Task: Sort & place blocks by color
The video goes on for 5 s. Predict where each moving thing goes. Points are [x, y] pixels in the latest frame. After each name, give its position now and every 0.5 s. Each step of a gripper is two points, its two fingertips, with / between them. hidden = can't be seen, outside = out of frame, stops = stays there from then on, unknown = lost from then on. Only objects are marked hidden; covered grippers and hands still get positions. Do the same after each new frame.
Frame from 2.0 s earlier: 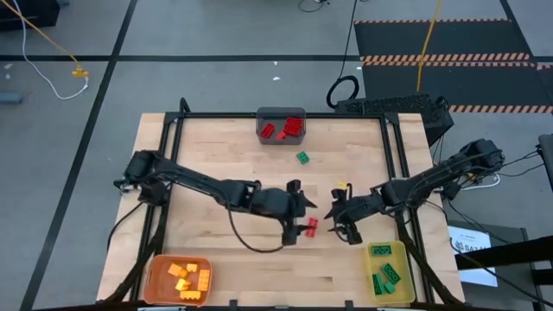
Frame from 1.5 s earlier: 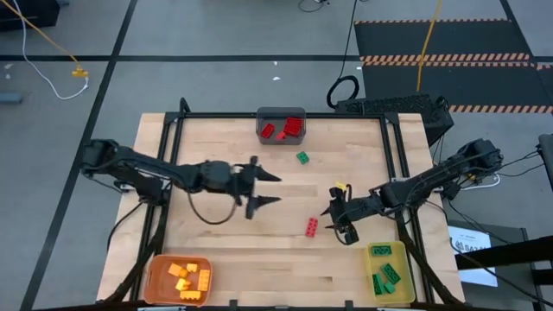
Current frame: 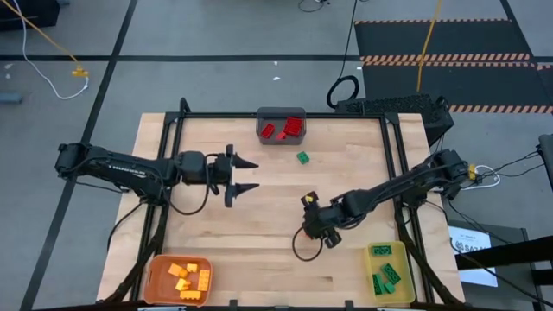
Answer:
red rectangular block: [312, 227] hidden hidden hidden hidden hidden hidden hidden [298, 206] [282, 160] [283, 131]
robot's right gripper: [310, 229]/[303, 217] [311, 231]/[305, 220] [313, 232]/[306, 220] [315, 235]/[308, 224] [317, 238]/[309, 227] [316, 238]/[310, 226] [315, 234]/[309, 222] [314, 232]/[309, 221] [306, 212]/[304, 207] [284, 166]/[284, 161] [286, 130]/[287, 124]

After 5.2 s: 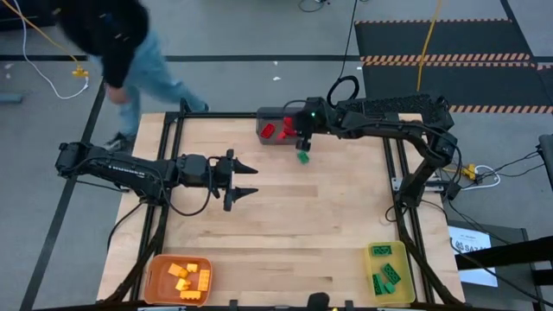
robot's left gripper: [258, 173]/[258, 189] [258, 173]/[258, 189] [259, 172]/[259, 188] [259, 171]/[259, 188] [257, 162]/[260, 178] [256, 166]/[259, 181] [254, 167]/[257, 182] [253, 163]/[257, 177] stops
robot's right gripper: [290, 127]/[292, 121] [287, 125]/[289, 119] [284, 124]/[288, 115] [283, 126]/[290, 115] [281, 130]/[287, 118] [276, 129]/[281, 117] [293, 142]/[298, 130] [301, 155]/[308, 145] [297, 156]/[305, 146] [299, 160]/[306, 151] [300, 161]/[303, 156]

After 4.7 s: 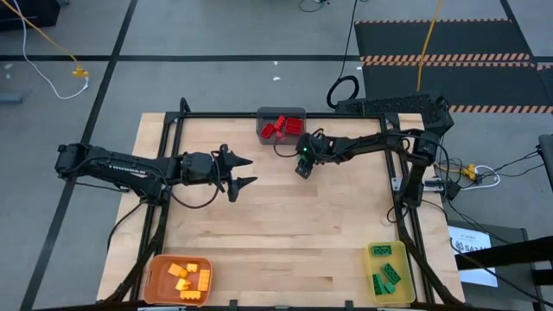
small green block: [302, 157] hidden hidden [337, 213] hidden [383, 278] [383, 282] [384, 281] [385, 281] [386, 278] [387, 272]
robot's right gripper: [299, 163]/[305, 153] [300, 166]/[303, 161] [315, 182]/[316, 176] [344, 220]/[343, 213] [378, 249]/[378, 242] [390, 267]/[390, 259] [394, 273]/[394, 266] [393, 275]/[397, 263] [391, 278]/[397, 267] [385, 277]/[390, 265] [373, 269]/[375, 256]

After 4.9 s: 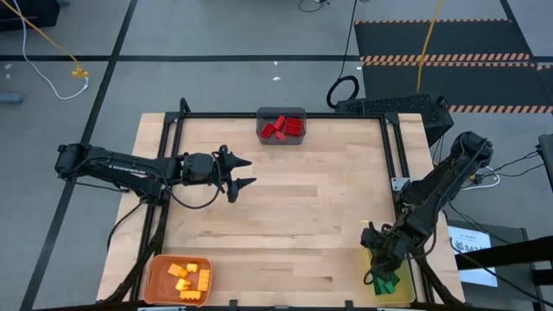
robot's left gripper: [253, 164]/[256, 178] [253, 164]/[256, 178] [253, 164]/[256, 178] [253, 161]/[257, 176] [248, 162]/[247, 179] [217, 163]/[217, 178] [219, 171]/[219, 186] stops
robot's right gripper: [374, 270]/[377, 258] [360, 253]/[359, 239] [317, 203]/[317, 188] [318, 197]/[318, 181] [341, 181]/[341, 165] [344, 187]/[344, 173] [342, 192]/[342, 178] stops

